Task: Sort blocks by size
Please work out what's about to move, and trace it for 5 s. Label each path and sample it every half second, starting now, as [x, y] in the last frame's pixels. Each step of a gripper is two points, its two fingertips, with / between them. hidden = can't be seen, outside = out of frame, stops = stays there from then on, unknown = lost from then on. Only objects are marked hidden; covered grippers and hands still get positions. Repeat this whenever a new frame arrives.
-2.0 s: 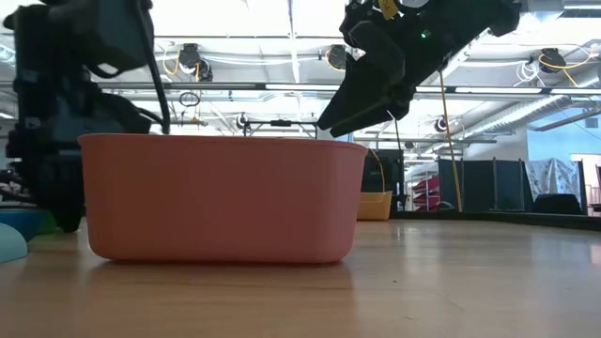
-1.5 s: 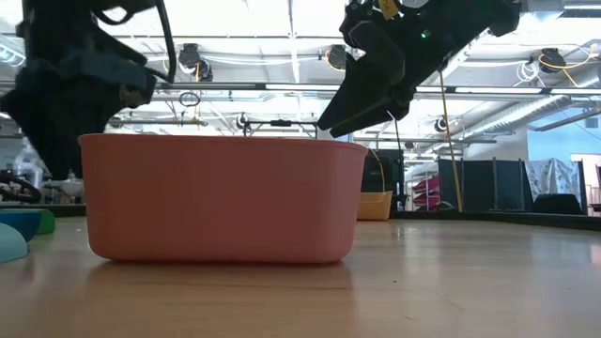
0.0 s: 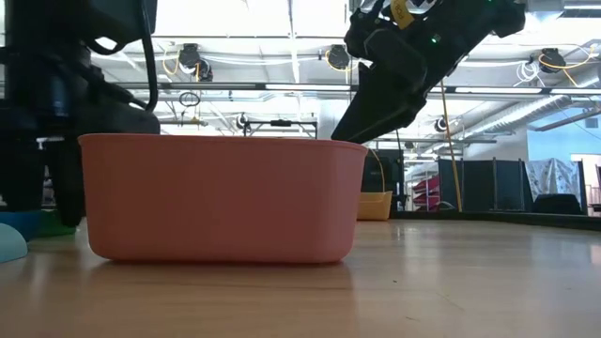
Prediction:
green rounded block: [53, 223] [62, 210] [206, 81] [234, 96] hidden hidden hidden hidden hidden hidden hidden
dark blue half-round block: [15, 226] [15, 226] [15, 226] [15, 226] [15, 226] [15, 226] [15, 226] [16, 226] [20, 226] [30, 219] [69, 183]
left gripper: [23, 222]/[72, 226] [51, 203]/[81, 212] [191, 81]/[216, 71] [216, 96]/[239, 84] [215, 123]/[217, 105] [112, 106]/[106, 92] [40, 163]/[43, 156] [43, 200]/[51, 195] [49, 207]/[58, 201] [51, 215]/[61, 209] [83, 183]/[94, 175]
right gripper: [332, 137]/[344, 145] [332, 137]/[345, 145] [334, 136]/[347, 145] [339, 122]/[347, 138] [301, 109]/[313, 132] [290, 86]/[301, 116] [289, 57]/[298, 96] [289, 60]/[298, 97] stops

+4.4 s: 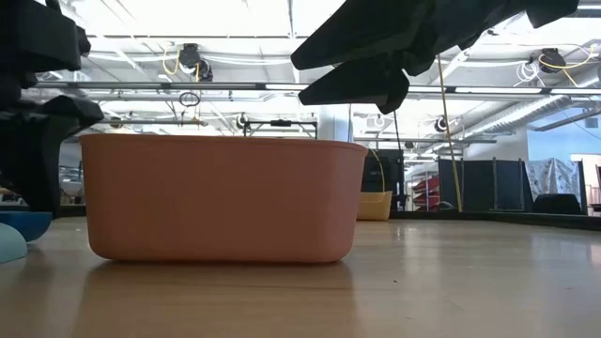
dark blue half-round block: [23, 226] [61, 191] [100, 155] [123, 133] hidden hidden hidden hidden hidden hidden hidden
left gripper: [45, 222]/[54, 216] [76, 189]/[88, 182] [108, 157]/[121, 148] [143, 132]/[156, 122] [185, 116]/[193, 109] [162, 123]/[172, 117] [54, 161]/[64, 153] [0, 183]/[0, 171] outside outside [0, 207]/[0, 195]

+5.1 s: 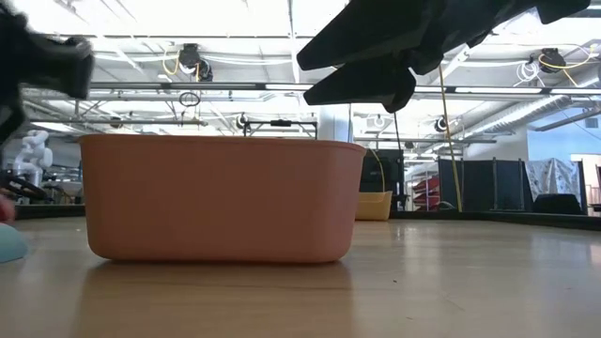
red block: [2, 208] [70, 139] hidden hidden hidden hidden hidden hidden hidden hidden hidden
left gripper: [0, 207]/[0, 195] [81, 146]/[95, 136] [107, 163]/[126, 153] [134, 179]/[158, 170] [153, 178]/[182, 173] [117, 117]/[143, 125] [0, 103]/[8, 98] outside outside outside [0, 219]/[0, 209]
right gripper: [297, 63]/[303, 99] [303, 75]/[309, 108] [304, 77]/[310, 110] [305, 80]/[311, 111] [307, 83]/[312, 113] [310, 88]/[314, 117] stops

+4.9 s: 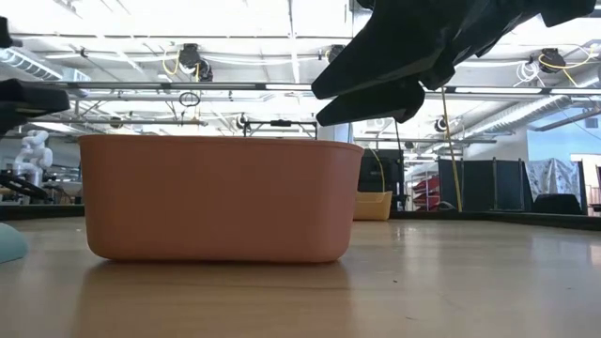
grey-blue block: hidden hidden hidden hidden [1, 182] [185, 60] [248, 120] hidden hidden hidden hidden
left gripper: [0, 216]/[0, 207] [0, 229]/[0, 219] [0, 235]/[0, 226] [0, 235]/[0, 227] [2, 194]/[13, 188] [195, 56]/[212, 64] [278, 122]/[269, 115] [270, 132]/[266, 125] [241, 128]/[248, 124] [39, 64]/[71, 78] outside
right gripper: [311, 91]/[316, 119] [311, 91]/[316, 120] [312, 92]/[316, 121] [312, 92]/[316, 121] [314, 94]/[318, 121] [368, 71]/[378, 90] [406, 90]/[417, 103] stops

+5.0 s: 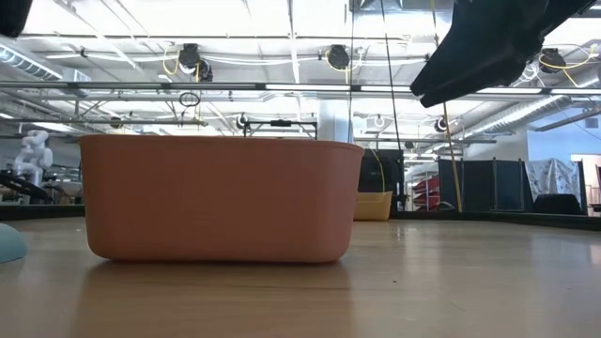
red rounded block: hidden hidden hidden hidden hidden hidden hidden [118, 108] [209, 128] hidden hidden
left gripper: outside outside outside outside outside outside outside [135, 110]/[111, 103] [224, 129]/[198, 128] [236, 165]/[210, 162] [227, 165]/[204, 159]
right gripper: [410, 90]/[421, 103] [414, 93]/[424, 107] [413, 91]/[422, 105] [412, 91]/[422, 105] [412, 90]/[422, 104] [412, 90]/[422, 104] [411, 88]/[421, 104] [403, 117]/[417, 128] [397, 113]/[413, 122] stops

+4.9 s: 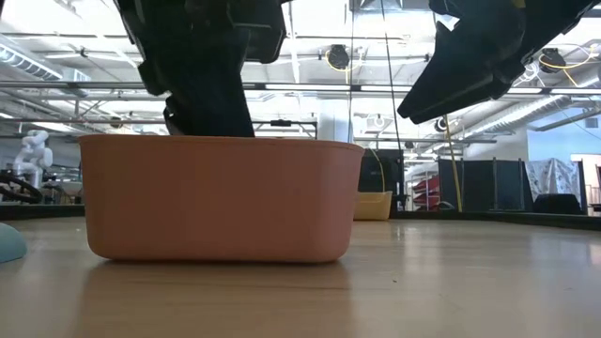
left gripper: [246, 177]/[216, 171] [149, 117]/[158, 112] [65, 84]/[75, 77] [49, 133]/[60, 127] [17, 214]/[30, 203] [4, 239]/[18, 229] [52, 221]/[64, 211] [132, 195]/[144, 185] [212, 168]/[223, 159] [185, 166]/[202, 158] [131, 160]/[150, 152]

